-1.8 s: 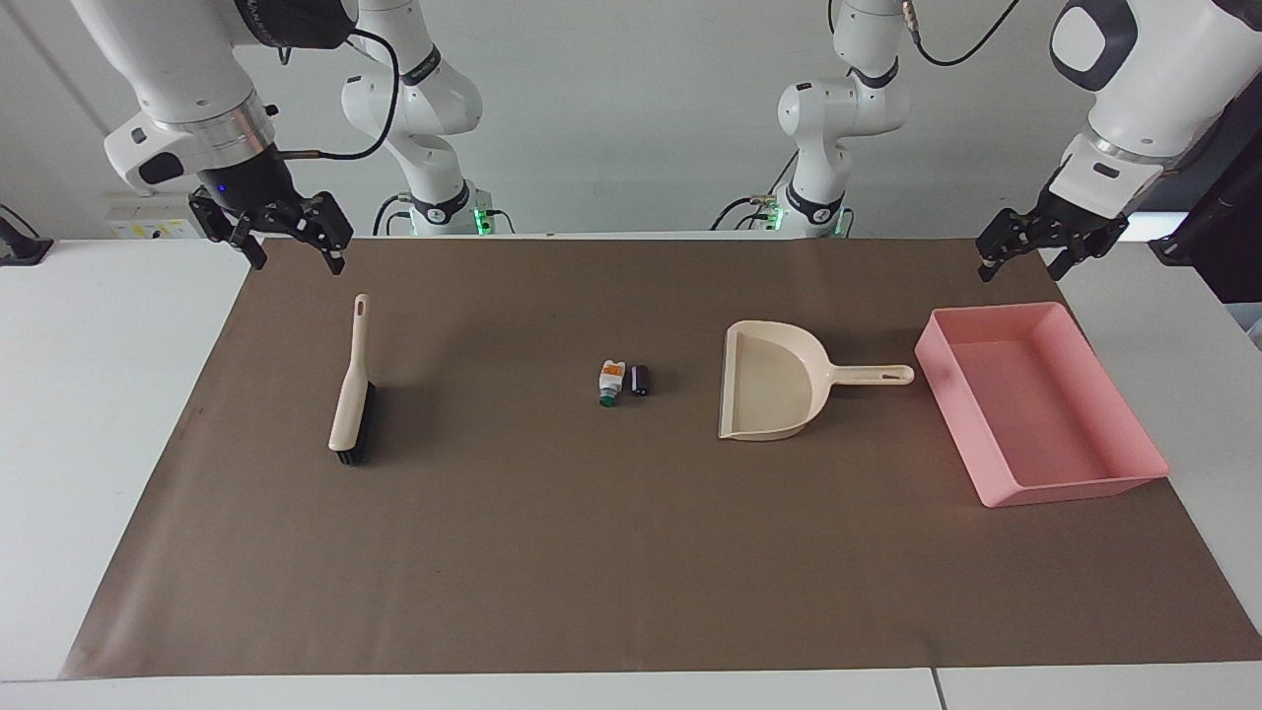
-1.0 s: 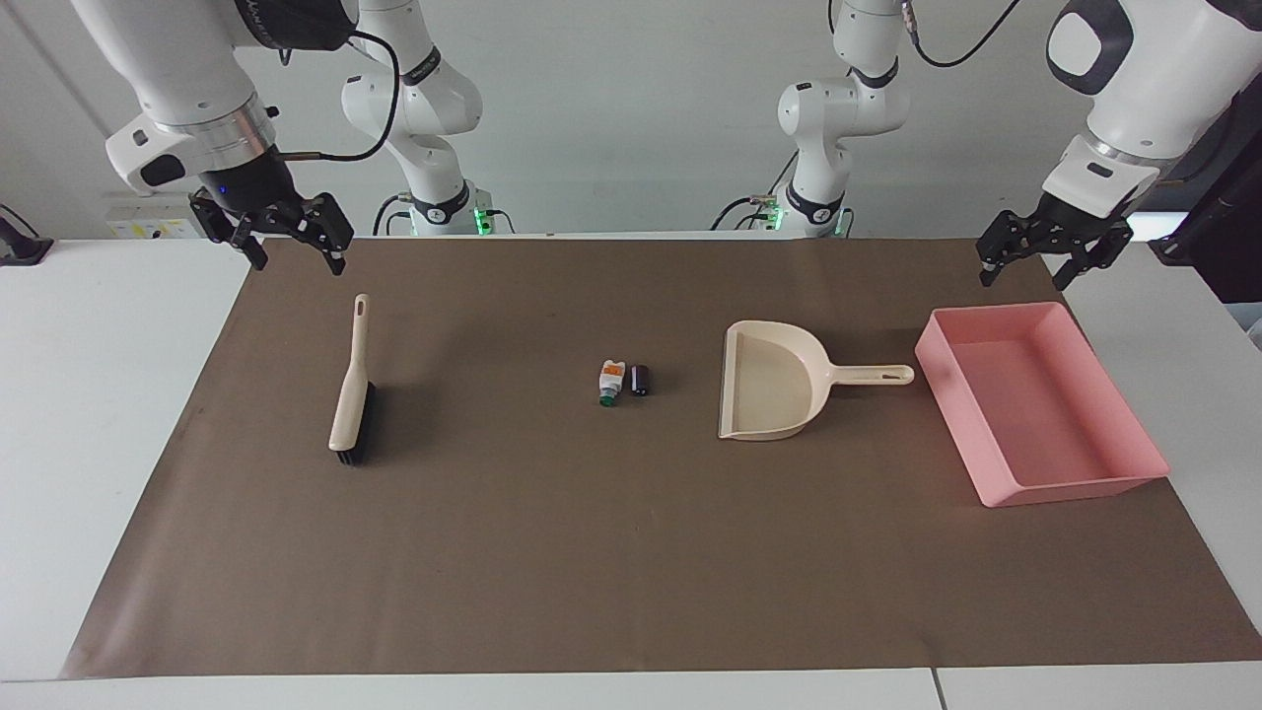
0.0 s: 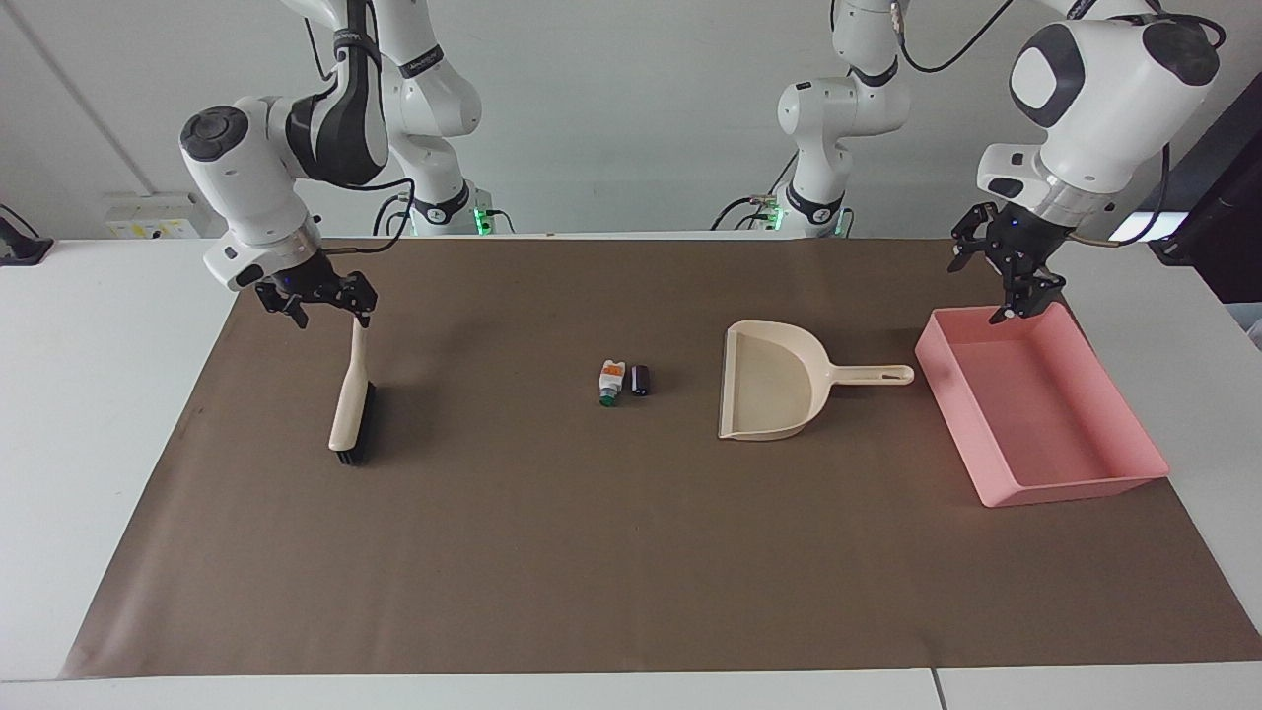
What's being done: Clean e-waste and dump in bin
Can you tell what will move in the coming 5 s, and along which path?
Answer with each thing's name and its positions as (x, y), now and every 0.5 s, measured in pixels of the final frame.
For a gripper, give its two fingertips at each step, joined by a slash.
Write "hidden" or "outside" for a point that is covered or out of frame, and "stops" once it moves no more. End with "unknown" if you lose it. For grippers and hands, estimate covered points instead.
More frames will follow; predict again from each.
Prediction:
beige hand brush: (353, 398) (353, 398) (353, 398) (354, 398) (361, 400) (393, 399) (443, 388) (507, 370) (555, 359) (612, 355) (670, 357)
beige dustpan: (785, 379) (785, 379) (785, 379) (785, 379) (785, 379) (782, 383) (778, 376) (757, 370) (738, 368) stops
white and green push-button switch: (611, 383) (611, 383) (611, 383) (611, 383) (611, 383) (611, 383) (611, 383) (611, 383) (611, 383) (641, 380) (692, 374)
small black electronic component: (639, 379) (639, 379) (639, 379) (639, 379) (639, 379) (639, 379) (639, 379) (639, 379) (639, 379) (665, 376) (716, 368)
robot's left gripper: (963, 268)/(1003, 315) (904, 296)/(924, 344) (861, 324)/(868, 367) (853, 352)/(862, 392) (848, 357)/(857, 397) (845, 372)/(849, 387) (840, 366)/(844, 381) (817, 351)/(821, 367) (790, 349)/(793, 365) stops
robot's right gripper: (305, 322)/(363, 322) (329, 334)/(382, 332) (331, 335)/(380, 331) (351, 337)/(369, 336) (359, 337)/(374, 336) (396, 329)/(412, 328) (428, 325)/(443, 324) (506, 309)/(520, 308) (550, 299)/(563, 298) (585, 304)/(598, 302) (662, 305)/(675, 302)

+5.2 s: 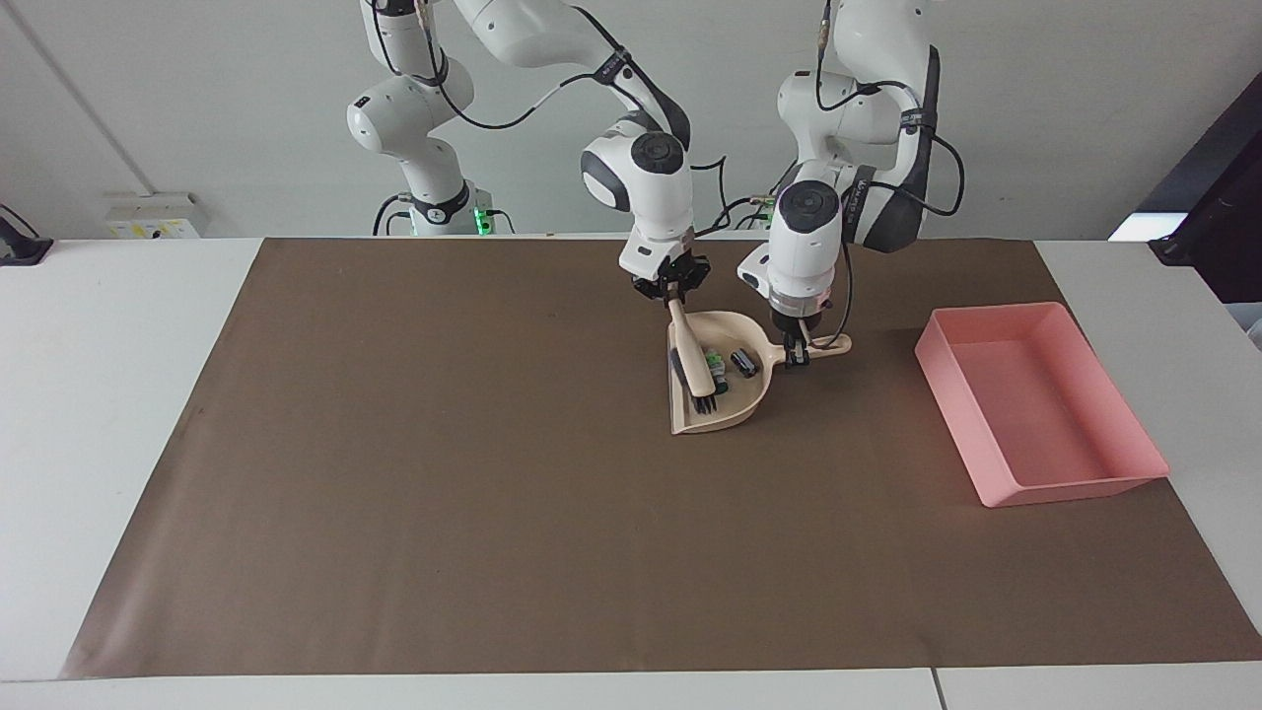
beige hand brush: (692, 359) (676, 332) (585, 324) (436, 359) (340, 393) (327, 411) (331, 411) stops
beige dustpan: (730, 367) (739, 372) (746, 373) (809, 361) (920, 341) (1046, 324) (1095, 329) (1091, 337) (1074, 304) (954, 327) (827, 358)
white and green push-button switch: (716, 371) (722, 374) (727, 373) (788, 362) (902, 342) (1030, 325) (1075, 323) hidden hidden hidden hidden
small black electronic component: (743, 363) (743, 373) (748, 373) (818, 361) (941, 337) (1065, 315) (1078, 337) (999, 395) stops
robot's left gripper: (790, 351)/(793, 366) (803, 359)/(805, 375) (807, 361)/(809, 376) (866, 350)/(870, 366) (999, 317)/(1009, 334) (1126, 285)/(1140, 300) (1189, 283)/(1202, 300) (1176, 294)/(1187, 311) (1173, 255)/(1185, 273) (1041, 295)/(1047, 313) (891, 343)/(894, 360)
robot's right gripper: (668, 305)/(681, 302) (655, 279)/(668, 276) (578, 259)/(593, 259) (433, 290)/(449, 291) (325, 330)/(340, 329) (328, 346)/(343, 345) (336, 345)/(351, 344) (329, 346)/(357, 345) (279, 343)/(338, 340) (266, 314)/(332, 317) (221, 229)/(291, 242)

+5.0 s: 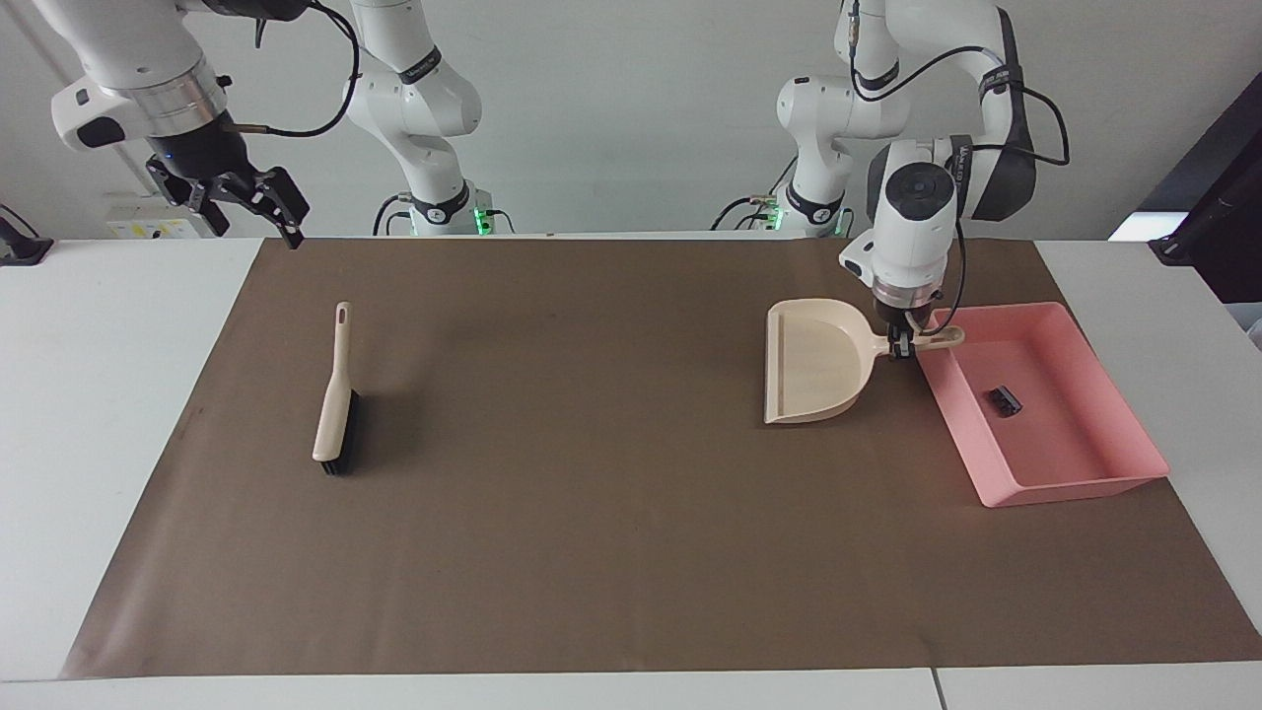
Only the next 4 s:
beige dustpan: (828, 357) (802, 369) (793, 373) stops
robot's left gripper: (895, 342)/(897, 358) (861, 358)/(863, 374) (855, 348)/(865, 380) (868, 317)/(918, 342) (893, 331)/(951, 331) (975, 285)/(1037, 281) (983, 247)/(1046, 247) (983, 247)/(1045, 247) (989, 255)/(1053, 254)
robot's right gripper: (222, 229)/(292, 242) (215, 243)/(282, 257) (224, 244)/(292, 257) (241, 243)/(311, 254) stops

